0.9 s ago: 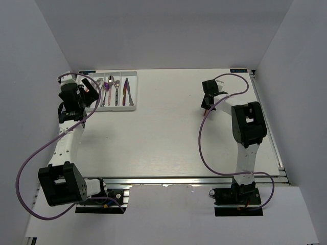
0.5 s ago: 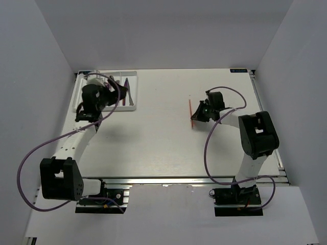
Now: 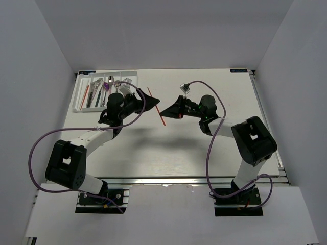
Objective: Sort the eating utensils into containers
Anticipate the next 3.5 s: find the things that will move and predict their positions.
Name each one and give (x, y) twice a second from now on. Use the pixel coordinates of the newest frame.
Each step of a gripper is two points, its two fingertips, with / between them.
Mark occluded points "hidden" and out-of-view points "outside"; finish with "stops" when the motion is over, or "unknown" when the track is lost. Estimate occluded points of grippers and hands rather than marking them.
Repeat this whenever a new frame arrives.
orange chopstick: (156, 107) (145, 94) hidden hidden hidden (81, 95) stops
robot's left gripper: (150, 103)/(159, 100) (151, 92)/(151, 92) (84, 81)/(84, 81) (74, 75)/(74, 75) (73, 86)/(77, 86) (67, 85)/(81, 82) (63, 106)/(80, 95) (86, 123)/(104, 117)
robot's right gripper: (160, 113)/(160, 113) (161, 107)/(164, 110) (177, 119)/(187, 120) (177, 126)/(186, 125) (176, 127)/(186, 126) (179, 127)/(190, 126) (200, 105)/(217, 104) (216, 119)/(234, 119)

